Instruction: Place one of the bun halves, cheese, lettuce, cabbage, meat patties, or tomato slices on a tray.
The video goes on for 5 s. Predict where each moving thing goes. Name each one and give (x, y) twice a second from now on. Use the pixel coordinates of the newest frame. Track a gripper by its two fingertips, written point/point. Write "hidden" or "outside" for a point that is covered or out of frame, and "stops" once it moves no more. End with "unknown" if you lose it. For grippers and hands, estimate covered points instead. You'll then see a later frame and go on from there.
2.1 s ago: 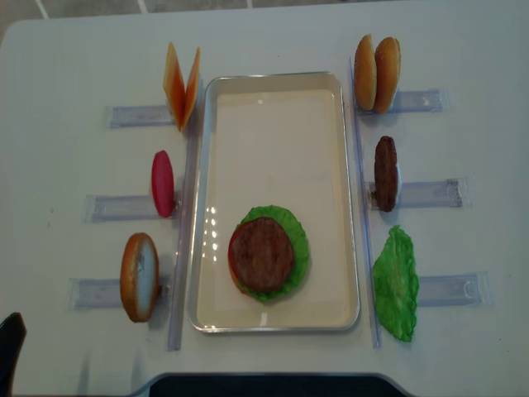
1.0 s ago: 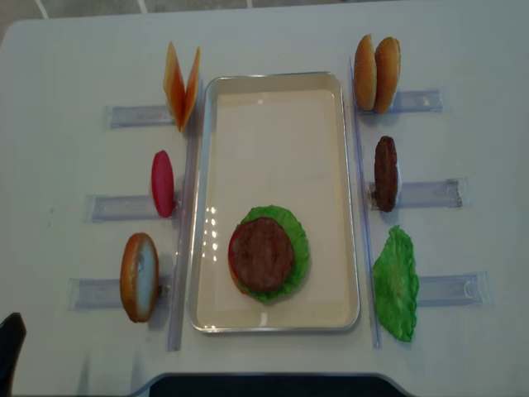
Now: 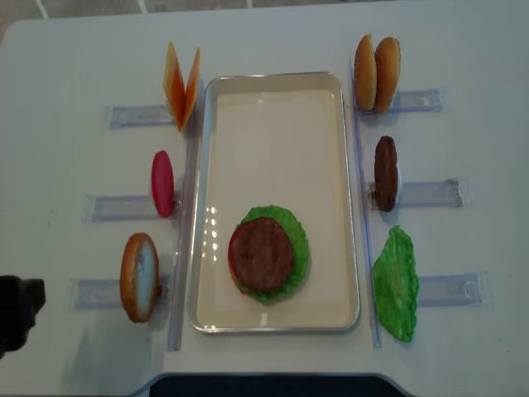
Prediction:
black robot gripper: (0, 296)/(42, 281) (17, 240)/(62, 235) (37, 166)/(85, 159) (54, 127)/(98, 122) (71, 88)/(110, 84) (96, 87)/(134, 81) (148, 73)/(188, 70) (169, 83)/(207, 82) (177, 94)/(213, 94) (181, 97)/(209, 98) (185, 94)/(193, 95)

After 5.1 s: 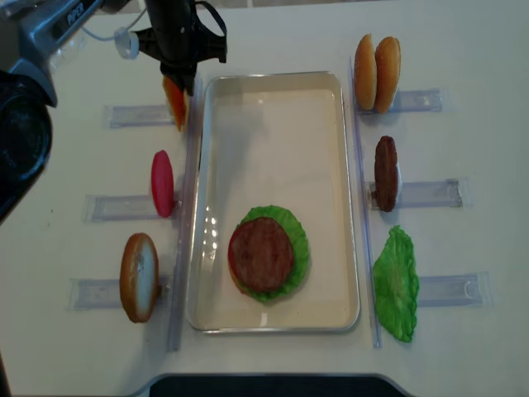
orange cheese slice: (187, 89) (196, 101) (210, 129) (238, 195) (255, 227) (259, 237) (261, 251) (257, 255) (254, 258) stops
black robot gripper: (185, 93)/(191, 95) (190, 106)/(196, 105) (199, 136)/(205, 133) (222, 209)/(228, 205) (238, 243)/(244, 239) (243, 249)/(249, 246) (246, 261)/(252, 258) (235, 263)/(247, 261) (226, 252)/(246, 247) (205, 210)/(224, 208) (137, 136)/(154, 141)

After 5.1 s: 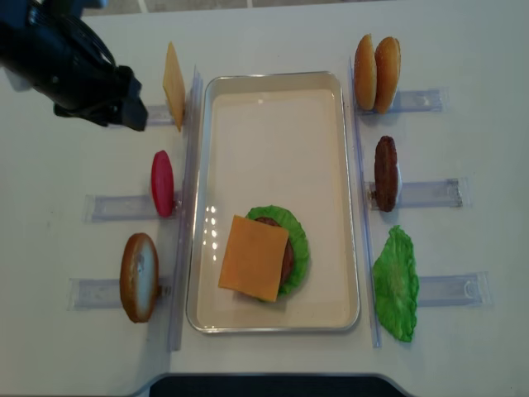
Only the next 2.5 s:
black robot gripper: (126, 124)/(143, 130) (7, 139)/(51, 140) (0, 200)/(44, 200) (0, 289)/(43, 284) (0, 324)/(34, 314) (0, 323)/(13, 314)

